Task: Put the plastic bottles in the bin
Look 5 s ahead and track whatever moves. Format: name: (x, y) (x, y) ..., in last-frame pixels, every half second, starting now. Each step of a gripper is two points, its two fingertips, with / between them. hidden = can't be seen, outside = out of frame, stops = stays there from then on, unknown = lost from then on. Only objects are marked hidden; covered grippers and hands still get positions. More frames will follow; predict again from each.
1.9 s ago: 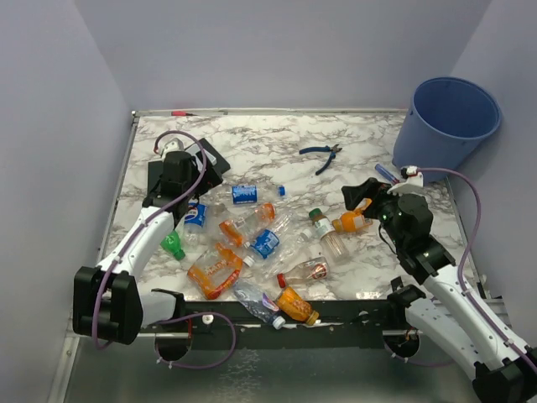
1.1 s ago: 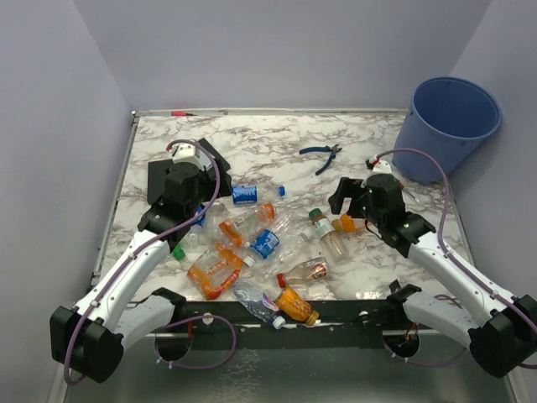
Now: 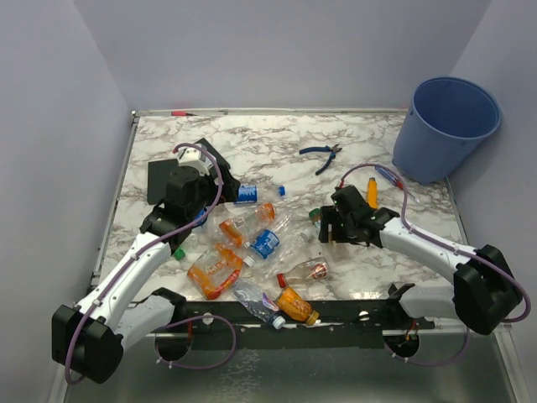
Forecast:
green-capped Starbucks bottle: (329, 235) (325, 233) (321, 191) (304, 174) (287, 174) (278, 176) (277, 176) (278, 180) (285, 190) (289, 192) (399, 96)
robot's left gripper: (211, 184)/(238, 182) (213, 185)/(240, 182) (237, 181)/(258, 181) (266, 186)/(275, 199) (275, 193)/(281, 208) (278, 197)/(283, 209) (279, 200)/(282, 207) (278, 200)/(281, 210) (283, 213)/(288, 223) (273, 203)/(287, 221) (221, 176)/(247, 175)
robot's right gripper: (320, 237)/(342, 237) (320, 239)/(334, 239) (314, 199)/(325, 198) (299, 183)/(303, 182) (284, 183)/(286, 181) (275, 188)/(277, 185) (271, 192)/(279, 186) (293, 160)/(314, 148) (276, 167)/(294, 159) (286, 171)/(296, 167) (407, 72)/(424, 76)

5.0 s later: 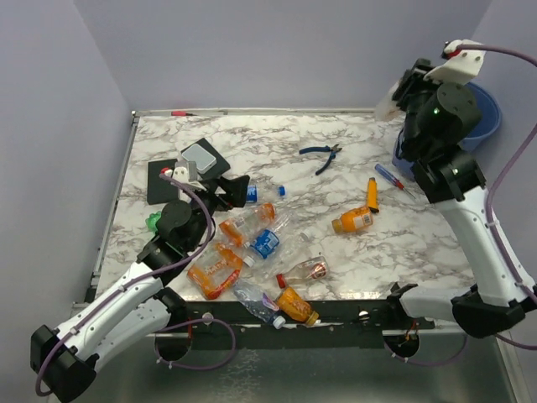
small orange juice bottle: (353, 221) (353, 221) (353, 221) (353, 221) (353, 221) (353, 221) (353, 221) (353, 221) (357, 216) (345, 199) (332, 185)
robot's left gripper: (220, 176)/(247, 175) (198, 182)/(227, 177) (208, 190)/(237, 186) (208, 190)/(238, 186) (212, 191)/(242, 188) (237, 193)/(265, 198) (257, 204)/(282, 217) (252, 199)/(279, 211) (252, 199)/(278, 211) (252, 199)/(278, 210) (271, 200)/(290, 214)
robot's right gripper: (410, 71)/(427, 75) (466, 48)/(478, 56) (436, 76)/(448, 82) (421, 76)/(446, 89) (375, 84)/(402, 93) (336, 205)/(357, 210) (344, 225)/(360, 243) (349, 220)/(361, 243) (351, 208)/(363, 230) (345, 199)/(356, 211) (325, 187)/(329, 190)

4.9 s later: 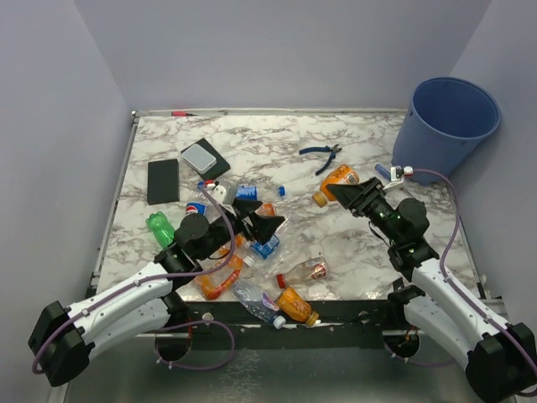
small orange juice bottle: (336, 185) (313, 187) (313, 183) (310, 183) (307, 220) (321, 245) (316, 244) (314, 243) (318, 236) (339, 194) (438, 80)
robot's left gripper: (263, 202)/(284, 216) (292, 196)/(307, 209) (296, 200)/(304, 206) (294, 199)/(300, 203) (288, 221)/(291, 233) (301, 239)/(300, 251) (293, 240)/(293, 251) (294, 237)/(294, 249) (299, 237)/(298, 249) (271, 189)/(287, 224) (220, 177)/(253, 187)
robot's right gripper: (329, 185)/(335, 189) (307, 192)/(310, 193) (306, 187)/(308, 189) (300, 185)/(307, 187) (330, 183)/(351, 164) (318, 245)/(325, 219) (312, 256)/(317, 233) (307, 252)/(314, 229) (305, 257)/(307, 241) (320, 199)/(336, 186) (427, 69)/(451, 80)

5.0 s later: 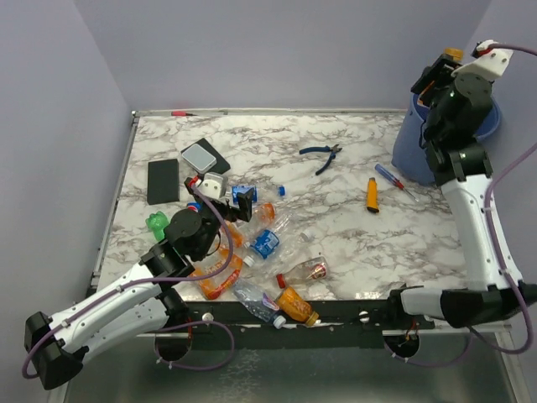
clear bottle with red cap: (305, 272) (305, 272) (305, 272) (305, 272) (305, 272) (305, 272) (305, 272) (305, 272) (305, 275) (313, 243) (315, 215)
robot's left gripper: (220, 177)/(253, 187) (218, 183)/(251, 191) (220, 184)/(252, 192) (223, 185)/(255, 194) (228, 186)/(260, 195) (250, 191)/(278, 204) (264, 203)/(288, 221) (264, 202)/(289, 220) (265, 202)/(289, 220) (264, 202)/(289, 220) (263, 185)/(288, 195)
robot's right gripper: (428, 69)/(451, 80) (451, 80)/(470, 92) (451, 84)/(477, 103) (423, 53)/(450, 74) (310, 140)/(338, 143) (310, 216)/(332, 219) (315, 238)/(333, 249) (318, 261)/(337, 276) (311, 263)/(327, 276) (321, 248)/(332, 255) (338, 199)/(346, 205)

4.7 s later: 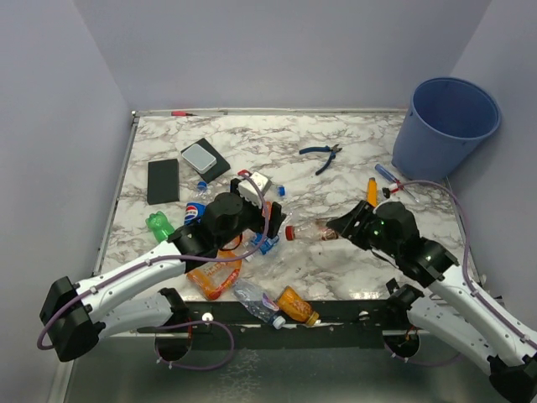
clear bottle with red cap: (315, 230) (315, 205) (314, 180) (313, 173) (309, 174) (302, 183) (308, 207) (313, 230) (320, 225) (343, 188) hidden
robot's left gripper: (260, 198)/(286, 214) (267, 178)/(287, 184) (302, 175)/(315, 182) (307, 171)/(317, 178) (308, 169)/(315, 173) (298, 176)/(306, 185) (314, 232)/(315, 242) (316, 231)/(316, 240) (316, 224)/(318, 234) (300, 201)/(312, 227) (208, 164)/(243, 166)
robot's right gripper: (330, 224)/(341, 231) (339, 189)/(344, 193) (333, 177)/(334, 180) (331, 176)/(328, 179) (326, 178)/(323, 182) (336, 177)/(353, 172) (310, 198)/(323, 181) (309, 213)/(320, 195) (306, 212)/(313, 203) (321, 187)/(329, 182) (434, 74)/(448, 81)

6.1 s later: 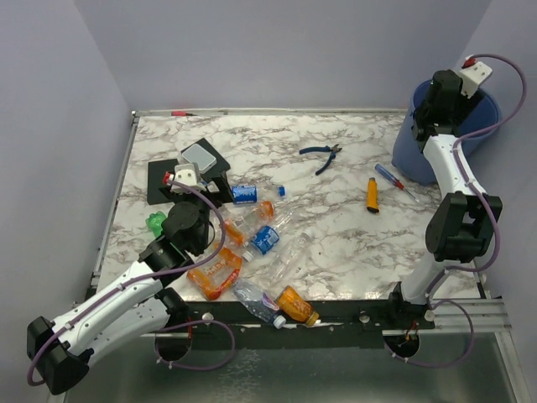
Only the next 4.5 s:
clear unlabelled bottle with white cap: (289, 257) (289, 257) (289, 257) (289, 257) (289, 257) (289, 257) (289, 257) (294, 230) (298, 203) (289, 207)
robot's left gripper: (190, 176)/(224, 171) (192, 177)/(225, 172) (194, 177)/(228, 173) (216, 178)/(248, 177) (262, 210)/(288, 224) (276, 241)/(297, 262) (277, 250)/(292, 267) (279, 249)/(289, 259) (284, 194)/(295, 204) (284, 214)/(290, 227)
robot's right gripper: (451, 93)/(469, 107) (447, 70)/(473, 92) (387, 74)/(410, 82) (324, 196)/(343, 201) (320, 233)/(336, 241) (329, 223)/(346, 231) (332, 222)/(349, 231) (336, 216)/(355, 224) (341, 194)/(358, 190) (328, 175)/(340, 161)

